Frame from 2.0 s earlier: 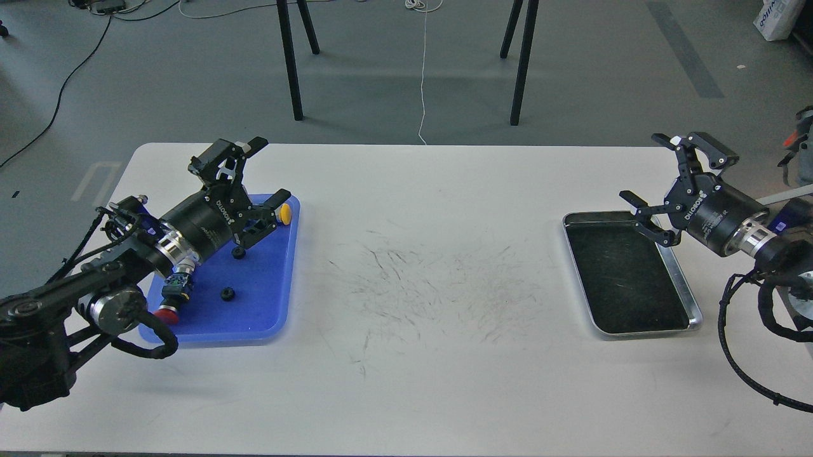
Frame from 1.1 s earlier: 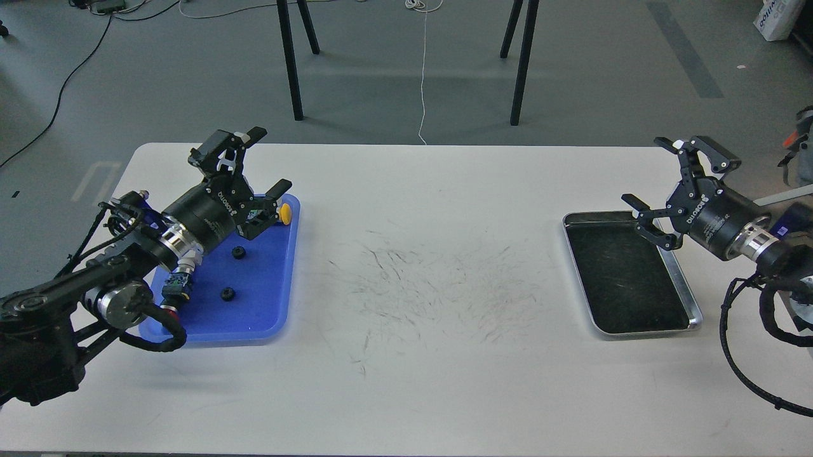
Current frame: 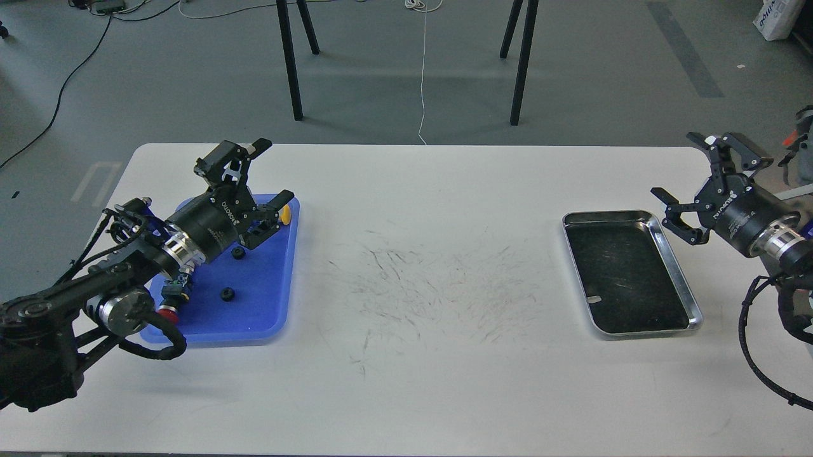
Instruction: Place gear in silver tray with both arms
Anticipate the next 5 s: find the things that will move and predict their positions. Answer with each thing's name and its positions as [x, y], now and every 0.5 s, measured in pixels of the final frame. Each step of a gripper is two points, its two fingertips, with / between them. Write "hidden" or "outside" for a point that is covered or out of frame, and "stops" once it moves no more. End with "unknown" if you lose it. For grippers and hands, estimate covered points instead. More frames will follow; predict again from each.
robot's left gripper: [266, 146]/[286, 192] [279, 164]/[293, 209] [291, 180]/[293, 219] [295, 182]/[277, 206] [308, 206]/[281, 215] [308, 229]/[276, 222] [296, 245]/[263, 225] [294, 244]/[261, 223] [273, 247]/[239, 226] [272, 262]/[239, 238] [262, 266]/[232, 242]
robot's right gripper: [692, 133]/[657, 183] [691, 118]/[654, 169] [686, 108]/[647, 161] [691, 95]/[649, 149] [689, 94]/[647, 148] stops

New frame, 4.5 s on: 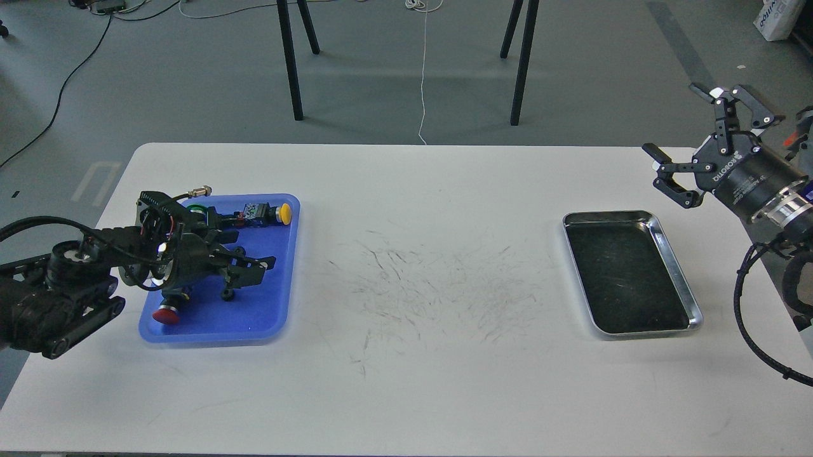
small black gear: [239, 253] [239, 253] [239, 253] [241, 255] [254, 236] [273, 207] [304, 179] [381, 207] [454, 234] [443, 237] [443, 249]
robot's left gripper: [272, 262]/[238, 238] [261, 266]/[231, 243] [255, 263]/[236, 248] [252, 257]/[242, 249] [255, 246]/[247, 239] [259, 210]/[251, 202] [320, 177]/[312, 170] [419, 201]/[411, 193] [456, 234]/[449, 224] [431, 230]/[423, 221] [455, 253]/[447, 243]
robot's right gripper: [691, 87]/[647, 142] [691, 88]/[647, 143] [694, 87]/[650, 143] [698, 87]/[654, 143] [699, 89]/[655, 145] [697, 92]/[654, 147] [700, 94]/[657, 149] [703, 94]/[660, 149] [708, 97]/[665, 152] [699, 102]/[658, 155] [698, 102]/[657, 155]

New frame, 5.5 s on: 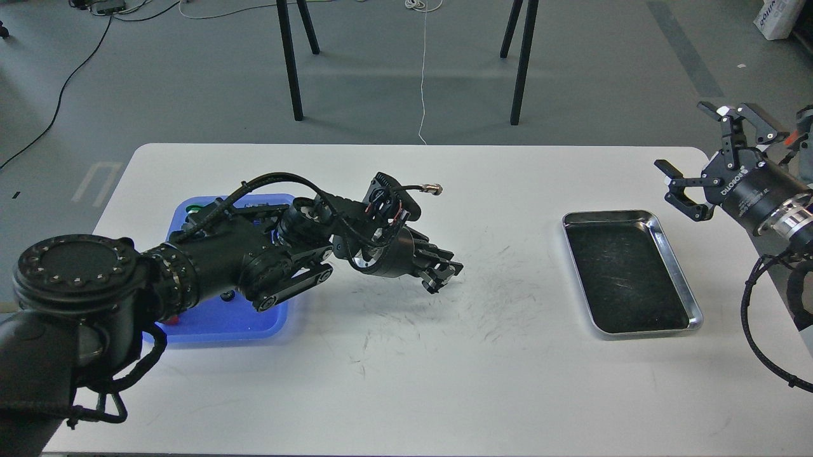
robot's left gripper: [460, 271]/[451, 260] [469, 293]/[447, 266] [526, 187]/[487, 167] [533, 74]/[489, 84] outside outside outside outside outside outside/[404, 4] outside/[402, 11]
robot's right gripper: [700, 105]/[659, 158] [699, 107]/[659, 159] [696, 104]/[656, 157] [618, 136]/[613, 182] [547, 261]/[575, 249] [555, 279]/[585, 263] [548, 273]/[580, 254] [511, 283]/[540, 259] [489, 296]/[516, 267] [469, 294]/[494, 262] [465, 294]/[489, 264]

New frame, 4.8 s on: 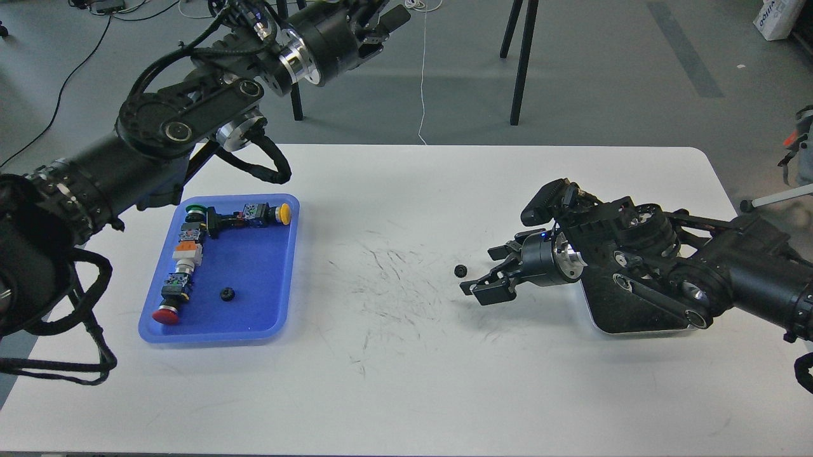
small black gear: [460, 270] [460, 270] [460, 270] [460, 270] [460, 270] [459, 270] [457, 250] [482, 210] [566, 195] [623, 211] [651, 225]
robot's left gripper: outside/[402, 9] outside/[401, 11] outside/[392, 9] outside/[392, 10] outside/[391, 13] outside/[387, 13] outside/[386, 16] outside/[376, 24] outside/[376, 27] outside/[381, 28] outside/[380, 36]
robot's right gripper: [465, 292]/[490, 261] [461, 288]/[481, 264] [449, 286]/[467, 265] [450, 282]/[463, 266] [454, 278]/[465, 266] [456, 279]/[459, 276] [452, 263]/[454, 260] [483, 209]/[485, 208] [567, 196]/[569, 195] [634, 218]/[636, 217] [653, 230]/[655, 229]

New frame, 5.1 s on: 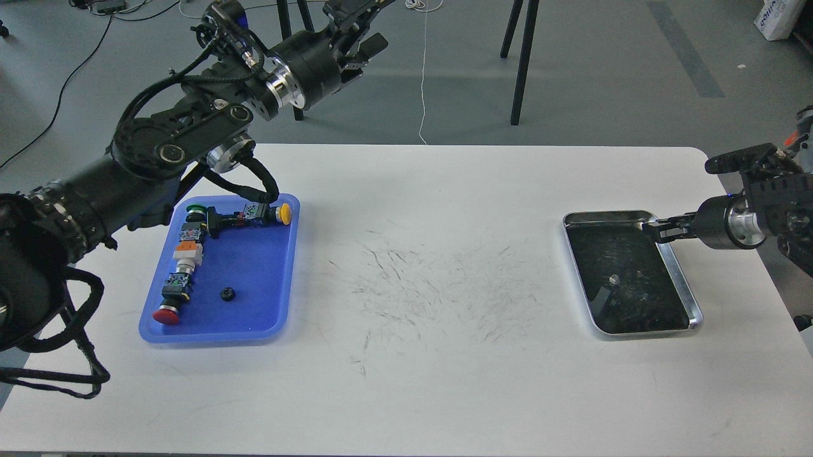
small black gear: [650, 226] [631, 231] [616, 235] [616, 238] [610, 242] stops
robot's left gripper: outside/[381, 36] outside/[385, 38] outside/[386, 38] outside/[392, 38] outside/[389, 35] outside/[379, 33] outside/[359, 45] [353, 28]/[343, 71] [333, 104]/[311, 130] [322, 177]/[289, 183] [299, 205]/[263, 198]
robot's right gripper: [647, 231]/[650, 230] [614, 237]/[616, 237] [604, 237]/[607, 237] [599, 243]/[620, 238] [599, 210]/[637, 206] [594, 85]/[628, 100] [623, 34]/[633, 75] outside/[600, 51] outside/[581, 35] outside/[600, 41] [638, 5]/[594, 58]

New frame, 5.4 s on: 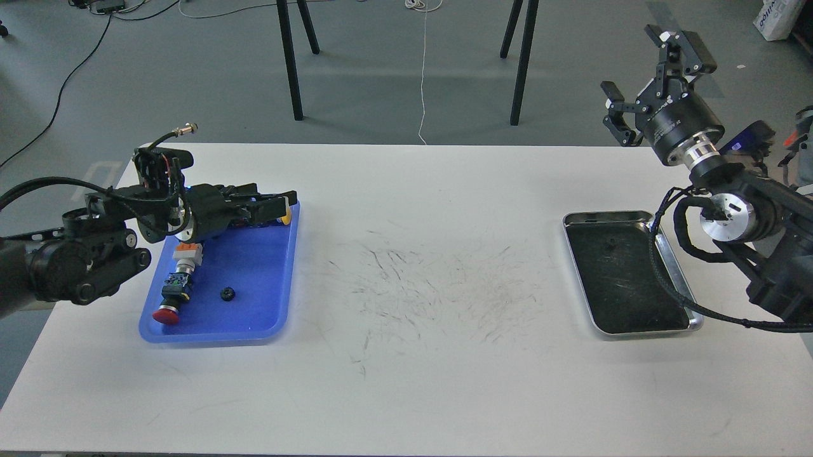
robot's left gripper: [294, 197]/[257, 189] [262, 227]/[226, 205] [250, 254]/[217, 226] [246, 270]/[217, 241] [260, 280]/[235, 252] [260, 291]/[239, 264] [251, 300]/[233, 275] [250, 308]/[233, 284] [247, 309]/[237, 293] [242, 302]/[235, 291] [243, 292]/[237, 282]
robot's right gripper: [647, 30]/[606, 82] [652, 57]/[612, 106] [646, 68]/[608, 115] [640, 72]/[602, 119] [640, 79]/[603, 125] stops

